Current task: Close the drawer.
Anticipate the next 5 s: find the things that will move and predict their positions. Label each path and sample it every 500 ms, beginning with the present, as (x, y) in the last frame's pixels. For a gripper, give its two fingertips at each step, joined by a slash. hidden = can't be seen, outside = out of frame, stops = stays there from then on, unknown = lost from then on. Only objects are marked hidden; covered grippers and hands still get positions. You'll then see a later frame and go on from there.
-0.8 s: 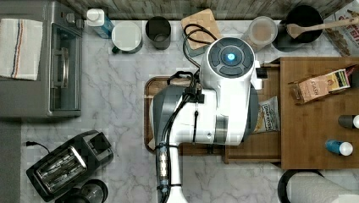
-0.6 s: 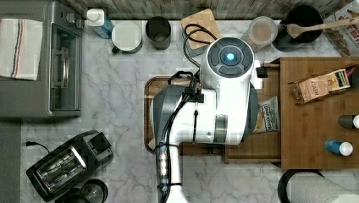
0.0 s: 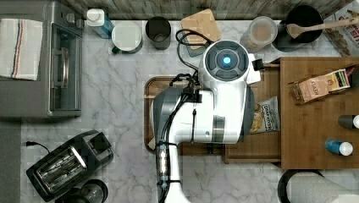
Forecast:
wooden drawer with black handle: (254, 113) (254, 113) (254, 113) (254, 113) (255, 113) (257, 113) (265, 113) (277, 113) (298, 113) stops
gripper: (216, 90)/(211, 88) (208, 84)/(203, 83) (200, 95)/(195, 95) (201, 102)/(196, 102) (205, 104)/(200, 104) (209, 105)/(205, 105) (215, 106)/(211, 106) (227, 106)/(223, 108) (251, 105)/(247, 106) (262, 105)/(257, 105) (262, 106)/(257, 105)

